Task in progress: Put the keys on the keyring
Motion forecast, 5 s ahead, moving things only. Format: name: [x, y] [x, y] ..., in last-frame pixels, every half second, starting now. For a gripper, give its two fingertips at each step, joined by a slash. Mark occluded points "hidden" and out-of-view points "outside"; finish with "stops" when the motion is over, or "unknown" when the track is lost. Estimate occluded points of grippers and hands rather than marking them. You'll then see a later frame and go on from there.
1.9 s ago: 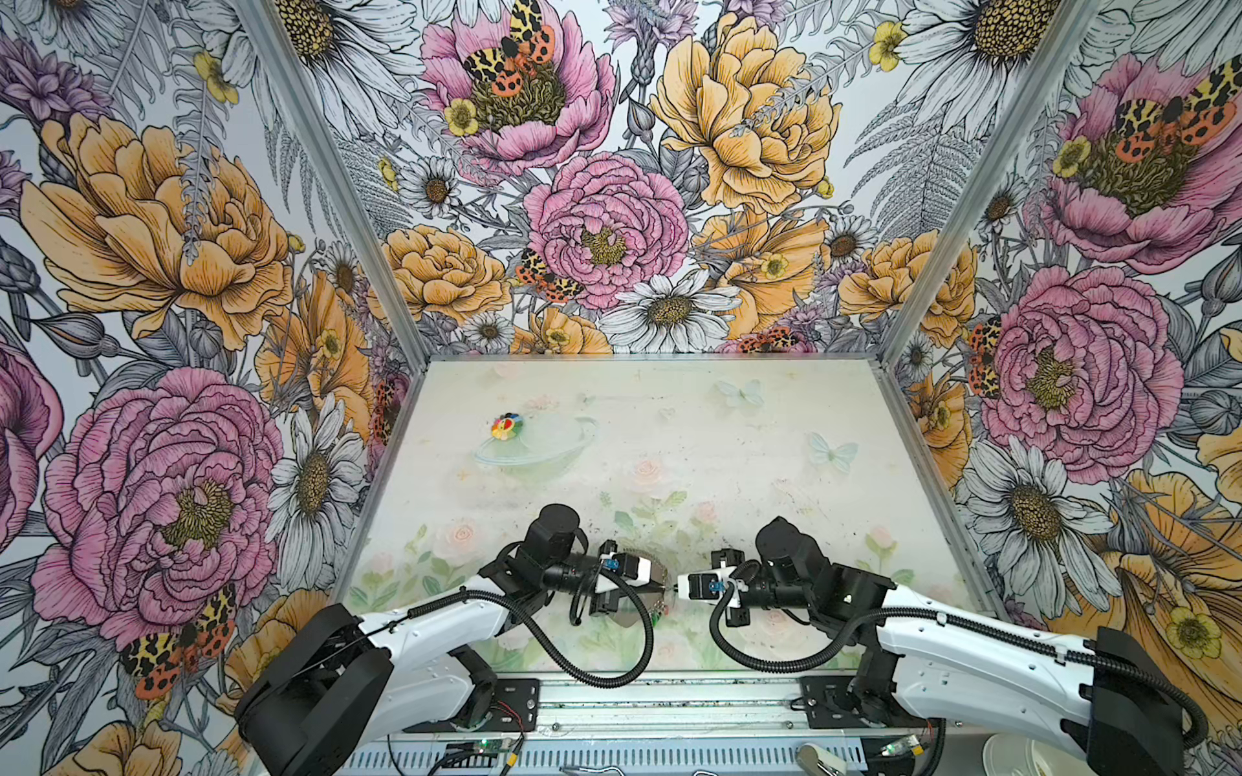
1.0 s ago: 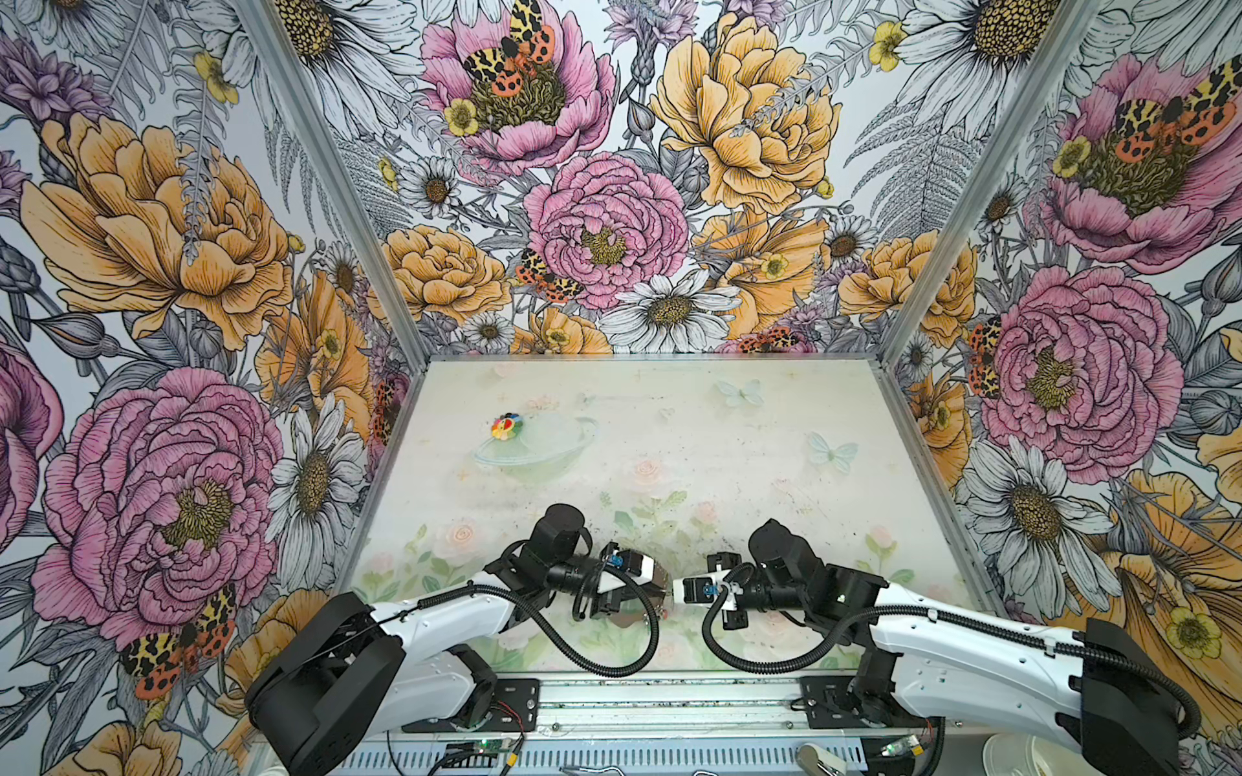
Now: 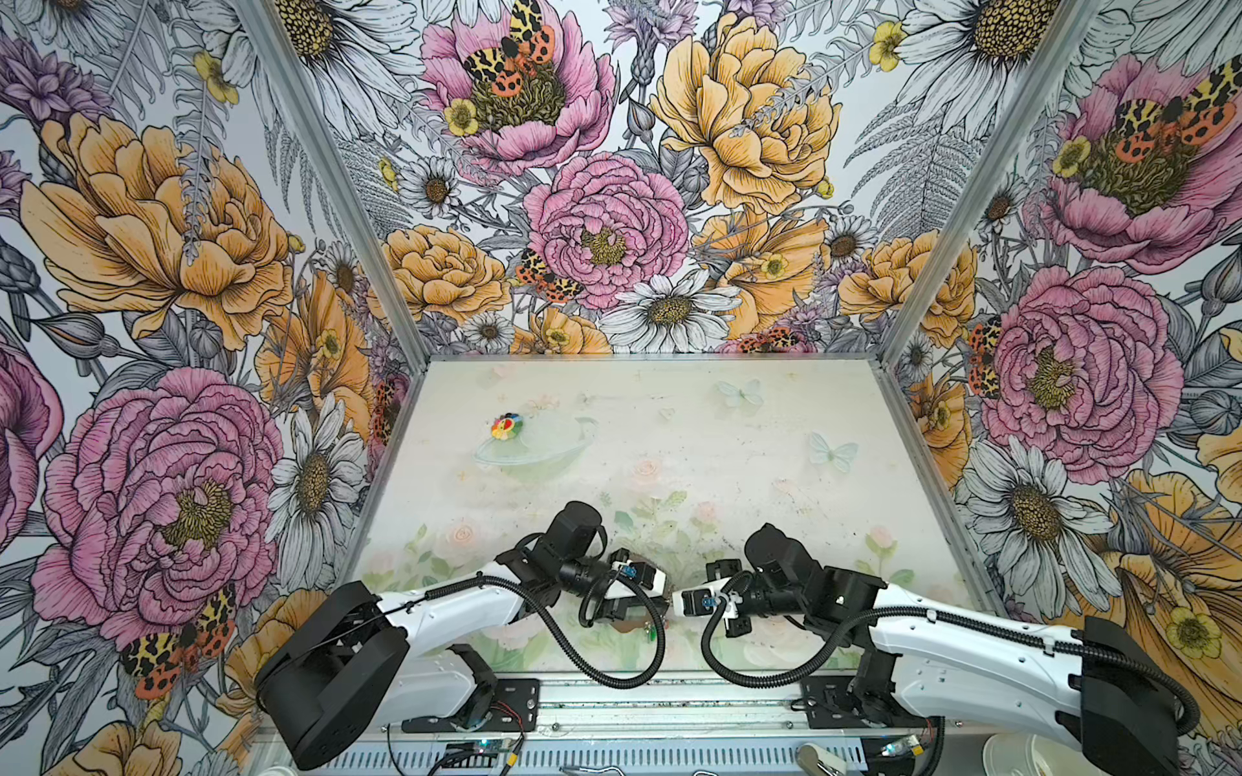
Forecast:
green-headed key: hidden hidden hidden hidden hidden hidden [687, 607] [687, 601] [684, 587] [683, 572] [682, 577]
robot's left gripper: [666, 606]/[666, 606] [667, 611]/[667, 611] [671, 614]/[671, 614] [674, 616]/[674, 616] [674, 617]/[674, 617] [678, 619]/[678, 619] [679, 617]/[678, 617] [681, 611]/[681, 611] [674, 597]/[674, 597] [672, 574]/[672, 574] [670, 585]/[670, 586]
robot's right gripper: [678, 600]/[678, 599] [679, 602]/[679, 602] [682, 603]/[682, 603] [685, 604]/[685, 604] [683, 605]/[683, 604] [686, 609]/[686, 608] [687, 607]/[686, 607] [689, 601]/[689, 601] [683, 589]/[683, 588] [683, 564]/[683, 563] [681, 576]/[681, 575]

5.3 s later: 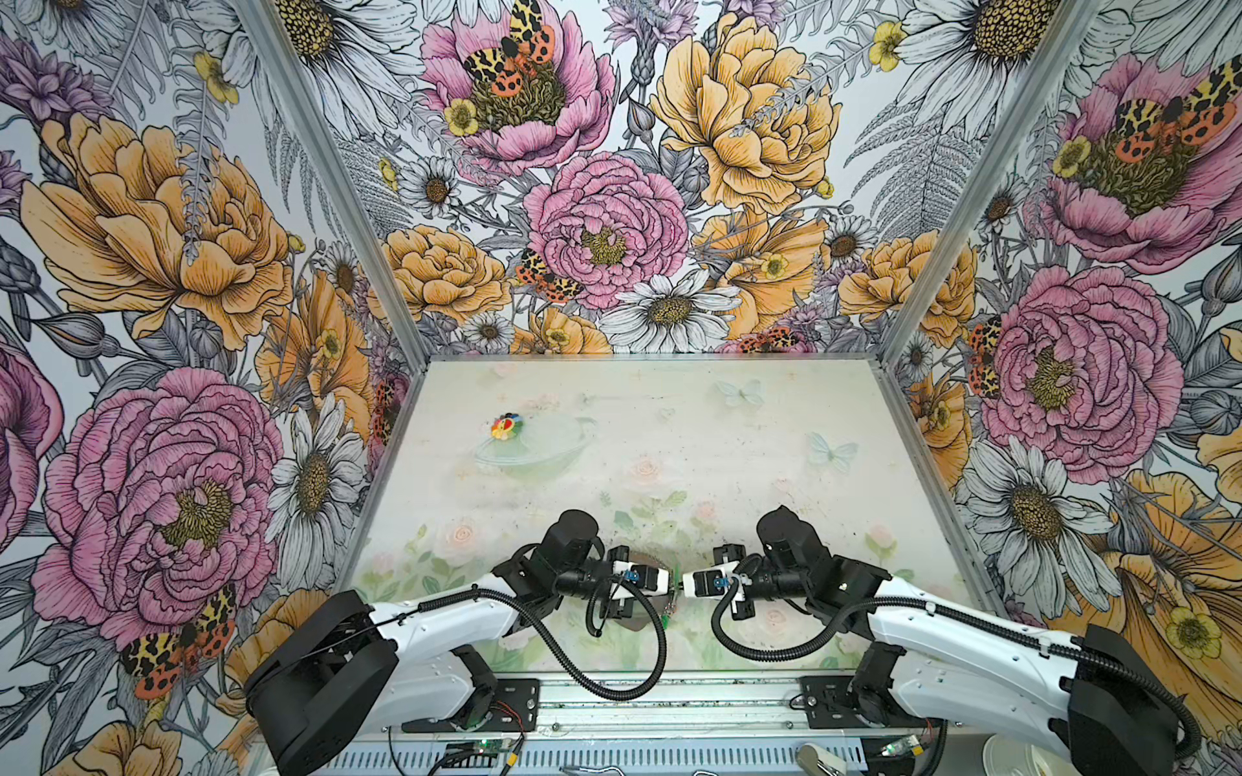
robot's right gripper: [681, 584]/[681, 583] [681, 585]/[681, 585] [679, 581]/[679, 580] [679, 584]/[679, 584] [678, 582]/[677, 577] [677, 567]/[677, 563] [686, 562]/[690, 549] [688, 585]/[692, 568] [692, 580]/[697, 564] [687, 588]/[691, 575] [685, 586]/[687, 578]

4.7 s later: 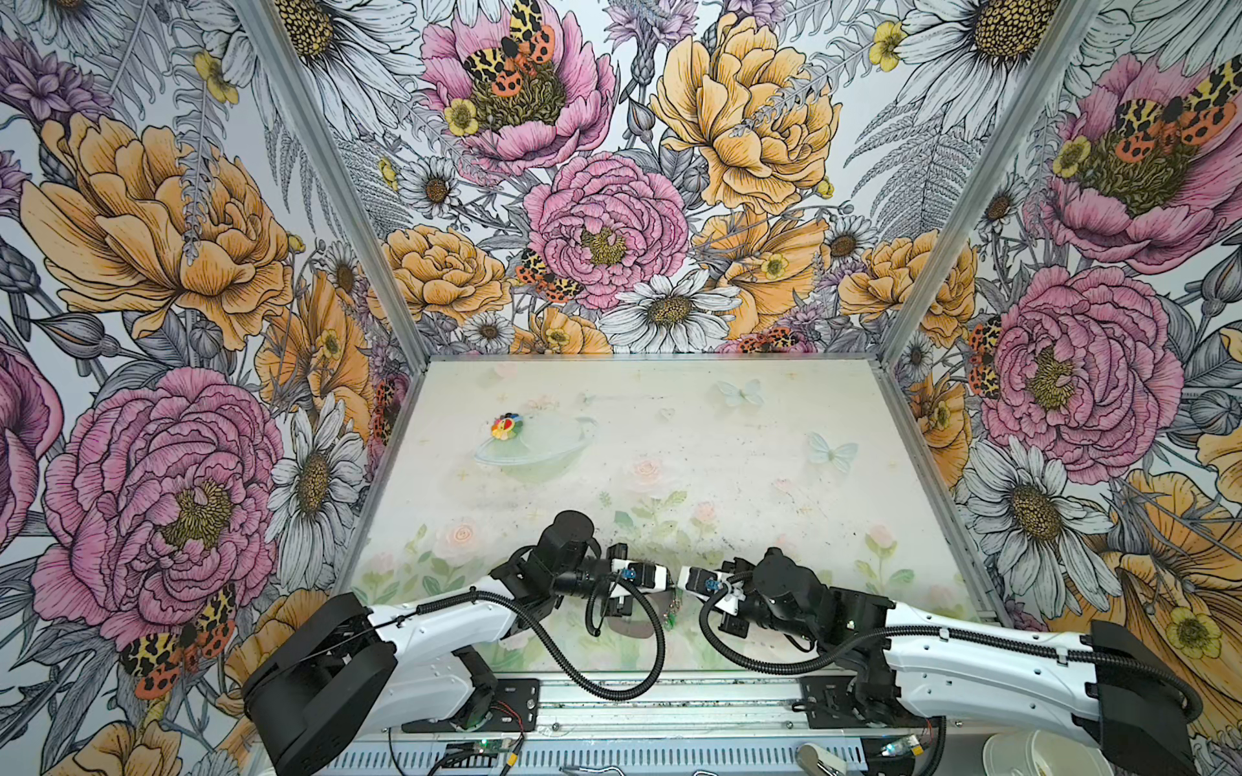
metal keyring plate with rings: [640, 599] [640, 601] [640, 602] [640, 604] [641, 608] [646, 610] [651, 597] [654, 590] [656, 592] [658, 589] [667, 579]
robot's left gripper: [671, 587]/[671, 587] [671, 588]/[671, 588] [670, 591]/[670, 591] [673, 596]/[673, 596] [675, 611]/[675, 611] [681, 610]/[681, 610] [671, 575]/[671, 575] [667, 566]/[667, 566] [668, 575]/[668, 575] [669, 578]/[669, 578] [666, 560]/[667, 572]
robot's right gripper: [686, 587]/[688, 579] [685, 587]/[687, 579] [684, 589]/[685, 589] [688, 592]/[688, 591] [687, 596]/[687, 596] [677, 591]/[677, 591] [689, 552]/[694, 540] [680, 574]/[682, 562] [675, 578]/[676, 573] [673, 578]/[673, 577] [681, 561]/[681, 560]

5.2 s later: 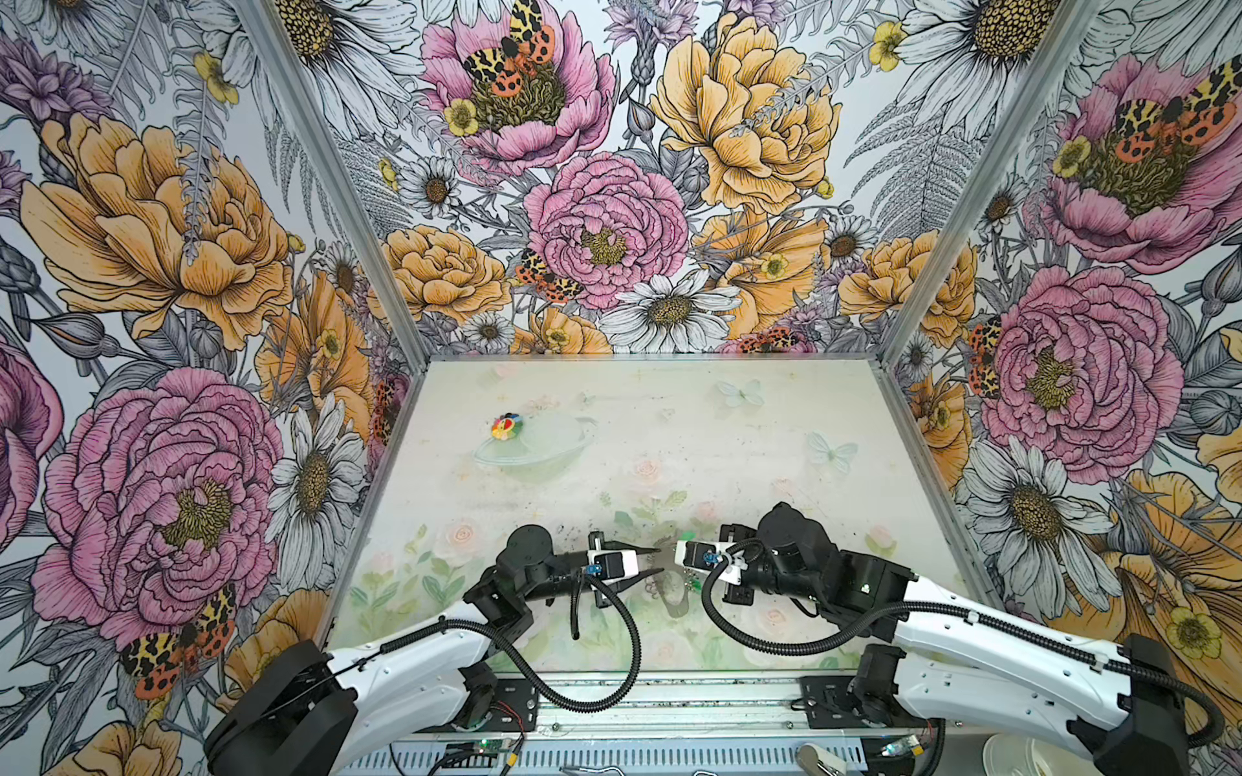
robot's left gripper: [659, 552]/[662, 568] [658, 539]/[662, 558] [671, 552]/[672, 566] [671, 551]/[671, 552] [671, 544]/[673, 553] [656, 526]/[663, 543] [660, 534]/[664, 544] [663, 541]/[664, 542] stops

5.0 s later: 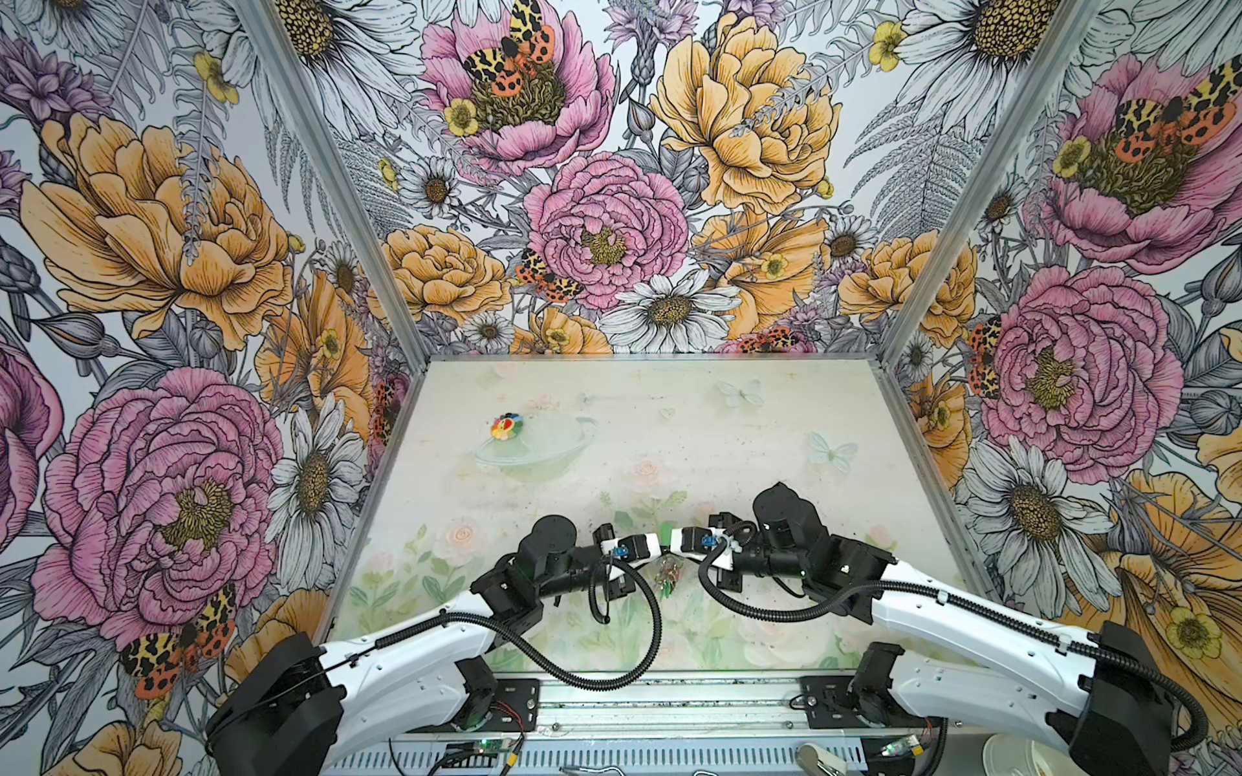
robot's left gripper: [667, 551]/[667, 551] [667, 550]/[667, 550] [664, 540]/[666, 545] [664, 540]/[665, 543] [667, 535]/[667, 535] [666, 528]/[666, 528] [654, 521]/[658, 531] [659, 527]/[663, 538] [659, 529]/[662, 539] [655, 538]/[658, 548] [657, 540]/[660, 551]
robot's right gripper: [671, 551]/[671, 549] [671, 549]/[671, 549] [678, 543]/[678, 542] [676, 543]/[676, 543] [676, 531]/[677, 530] [675, 515]/[675, 515] [671, 512]/[672, 512] [667, 537]/[667, 536] stops

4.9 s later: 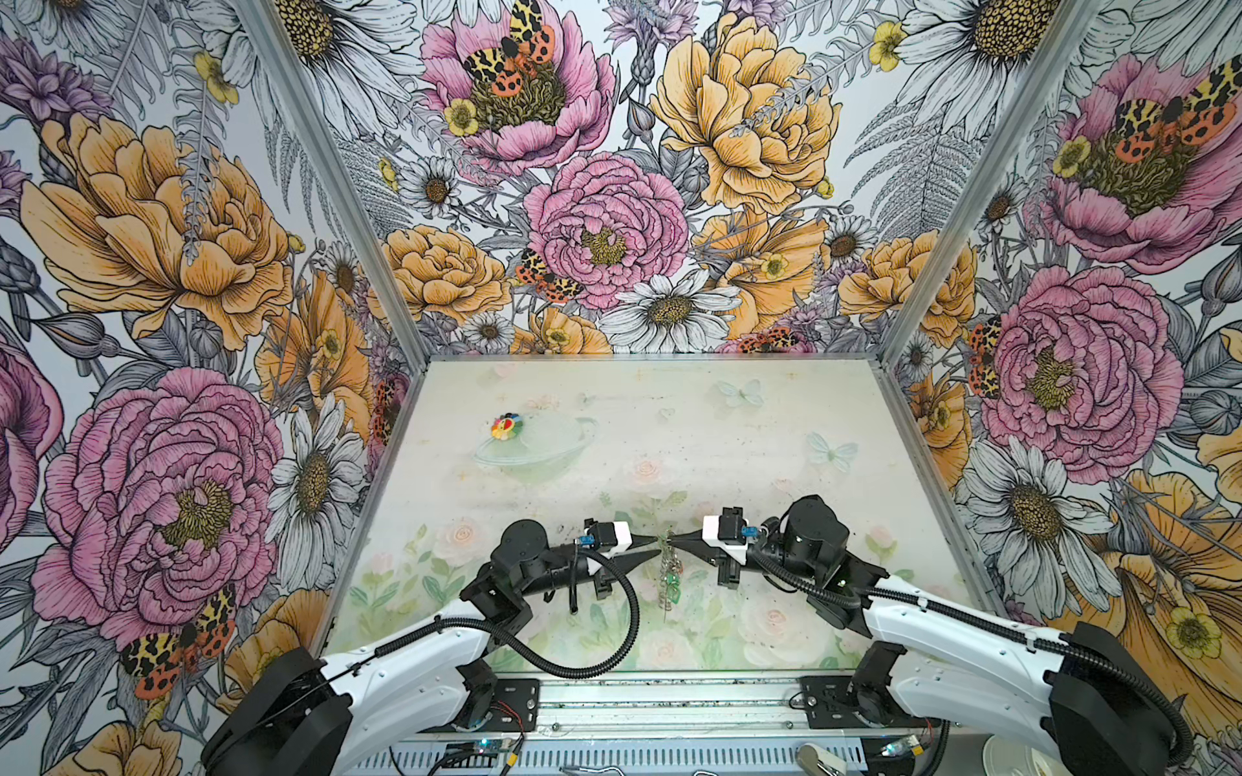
metal keyring plate with rings: [670, 578] [664, 574] [663, 568] [661, 565] [661, 555] [666, 563] stops

